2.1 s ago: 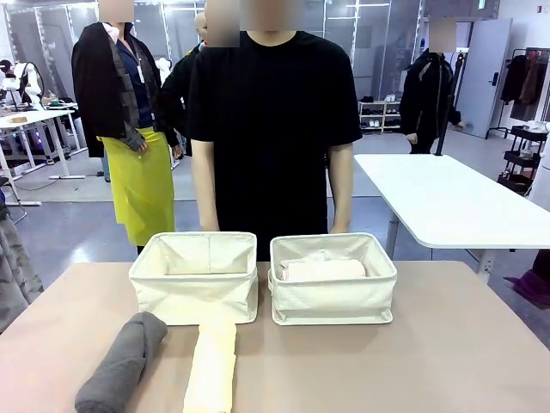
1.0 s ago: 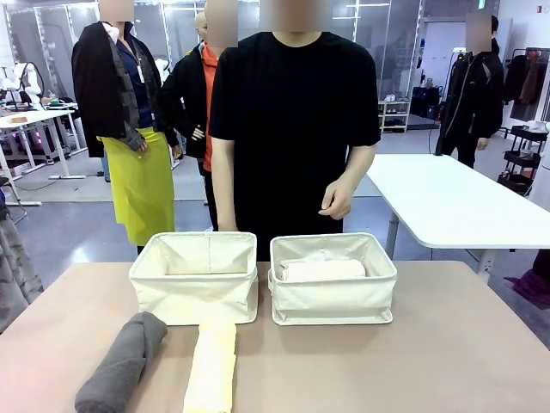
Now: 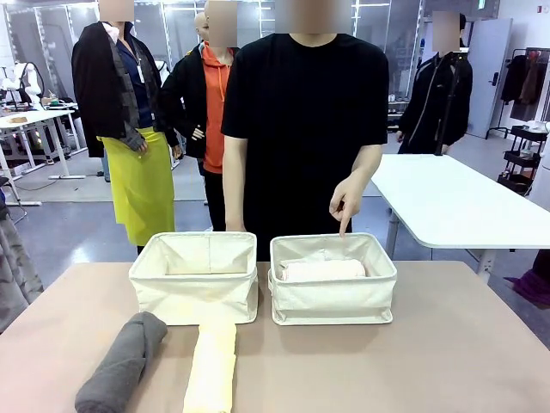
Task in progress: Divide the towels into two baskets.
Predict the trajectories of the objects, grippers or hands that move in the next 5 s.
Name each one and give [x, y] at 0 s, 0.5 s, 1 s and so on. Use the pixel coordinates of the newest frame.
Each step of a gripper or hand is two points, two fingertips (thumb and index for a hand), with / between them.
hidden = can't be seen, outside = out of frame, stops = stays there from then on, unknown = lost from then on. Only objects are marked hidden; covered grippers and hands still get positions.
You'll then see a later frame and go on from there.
human hand on the left: [247, 245]/[241, 262] [238, 245]/[232, 261] [225, 244]/[218, 260] [217, 245]/[211, 261] stops
human hand on the right: [333, 213]/[341, 237] [327, 213]/[337, 237] [319, 213]/[331, 237] [314, 212]/[328, 235] stops
robot's left gripper: outside outside outside [64, 235]/[44, 261] [87, 269]/[58, 281] [118, 300]/[81, 305] [134, 326]/[95, 327] [131, 327]/[92, 327] [129, 338]/[96, 328] [137, 354]/[109, 340] [144, 367]/[111, 354]

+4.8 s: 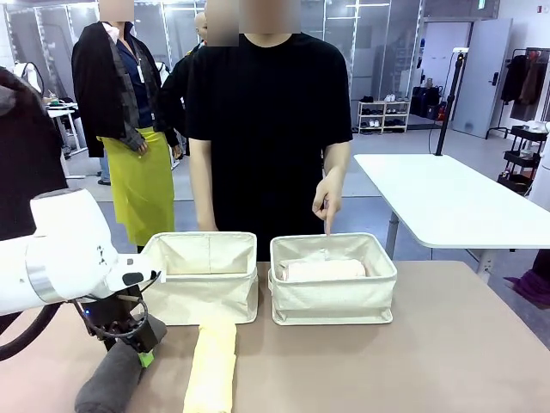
rolled dark gray towel: [121, 365] [118, 365] [114, 366] [116, 350] [123, 324] [153, 306] [184, 289] [232, 270] [286, 252] [312, 243] [328, 247]
robot's left gripper: [145, 364]/[113, 351] [139, 371]/[113, 361] [130, 367]/[121, 363] [134, 347]/[123, 340] [141, 334]/[140, 319] [148, 343]/[147, 327] [167, 324]/[169, 307] [248, 275]/[253, 261] [292, 266]/[296, 253] [317, 251]/[319, 239] [336, 257]/[337, 240]

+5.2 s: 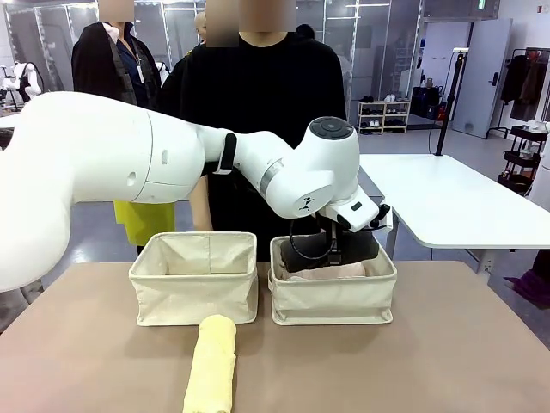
human hand on the right: [308, 213]/[322, 237] [304, 217]/[316, 239] [309, 239]/[315, 253] [309, 245]/[315, 259] [311, 248]/[317, 262] [314, 248]/[320, 262] [317, 247]/[323, 262] [319, 247]/[325, 262] stops
robot's left gripper: [335, 260]/[335, 239] [335, 261]/[335, 233] [334, 261]/[334, 231] [334, 262]/[334, 231] [334, 262]/[334, 231] [332, 249]/[327, 220] [270, 249]/[248, 226] [198, 272]/[168, 262] [198, 272]/[168, 262] [198, 272]/[168, 262] [179, 283]/[149, 278]

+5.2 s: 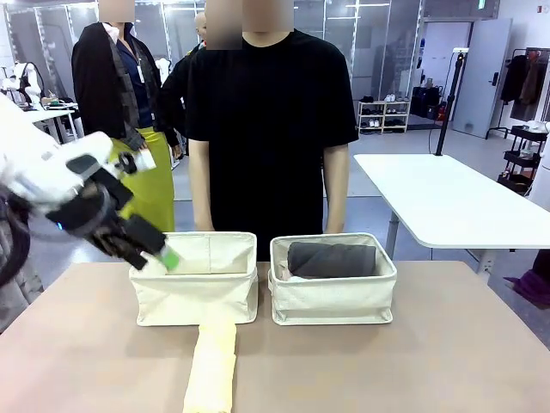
human hand on the left: [216, 245]/[210, 261] [216, 245]/[210, 261] [214, 245]/[208, 261] [213, 245]/[207, 261] [213, 245]/[207, 261] [217, 242]/[211, 258] [214, 216]/[207, 232] [205, 211]/[197, 231] [201, 221]/[193, 245] [200, 220]/[192, 243] [199, 221]/[192, 240]
human hand on the right: [323, 248]/[328, 262] [323, 248]/[328, 262] [321, 248]/[327, 262] [320, 248]/[325, 262] [320, 248]/[326, 262] [322, 249]/[327, 263] [325, 251]/[330, 265] [338, 250]/[343, 265] [347, 249]/[352, 264] [335, 248]/[341, 263] [316, 245]/[322, 261]
robot's left gripper: [173, 262]/[144, 263] [62, 207]/[60, 237] outside outside outside outside outside outside outside outside outside

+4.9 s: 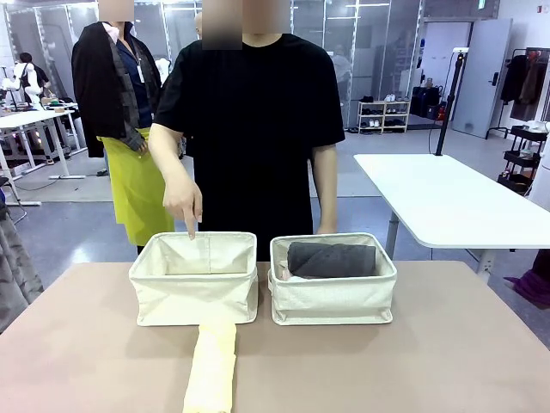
rolled yellow towel: [212, 368] [212, 368] [212, 368] [212, 368] [212, 368] [215, 370] [217, 370] [218, 363] [219, 357] [196, 333] [179, 312]
human hand on the left: [199, 221]/[192, 239] [197, 220]/[192, 244] [200, 224]/[193, 247] [203, 228]/[194, 250] [205, 231]/[197, 253] [204, 229]/[197, 251] [203, 227]/[197, 249] [202, 226]/[195, 249] [200, 225]/[194, 249] stops
human hand on the right: [315, 245]/[321, 261] [316, 245]/[322, 261] [327, 244]/[333, 260] [330, 244]/[336, 259] [332, 244]/[338, 259] [331, 244]/[337, 259] [330, 244]/[336, 259] [329, 244]/[335, 259] [328, 244]/[334, 259] stops
robot's left gripper: outside [111, 283]/[84, 311] [172, 344]/[135, 351] [204, 338]/[164, 343] [223, 343]/[179, 346] [226, 361]/[182, 363] [233, 367]/[193, 371] [228, 371]/[211, 373] [230, 363]/[211, 365] [214, 319]/[198, 315] [199, 319]/[185, 313]

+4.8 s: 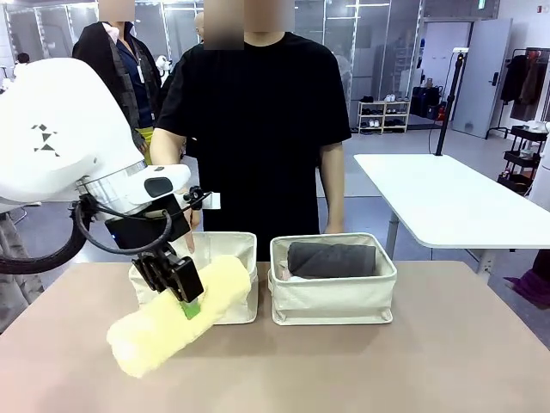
rolled yellow towel: [179, 316] [180, 306] [192, 240] [198, 231] [196, 247] [194, 269] [196, 284] stops
human hand on the left: [197, 225]/[192, 252] [196, 225]/[191, 252] [195, 224]/[189, 249] [194, 224]/[188, 246] [202, 232]/[196, 251] [210, 241]/[203, 257] [211, 245]/[205, 260] stops
robot's left gripper: [194, 316]/[182, 311] [197, 311]/[184, 305] [199, 248]/[194, 238] [205, 236]/[203, 226] [193, 251]/[192, 242] [196, 258]/[195, 243] [196, 254]/[195, 234] [197, 255]/[196, 236] [197, 255]/[196, 236] [197, 255]/[196, 236] [212, 231]/[203, 219]

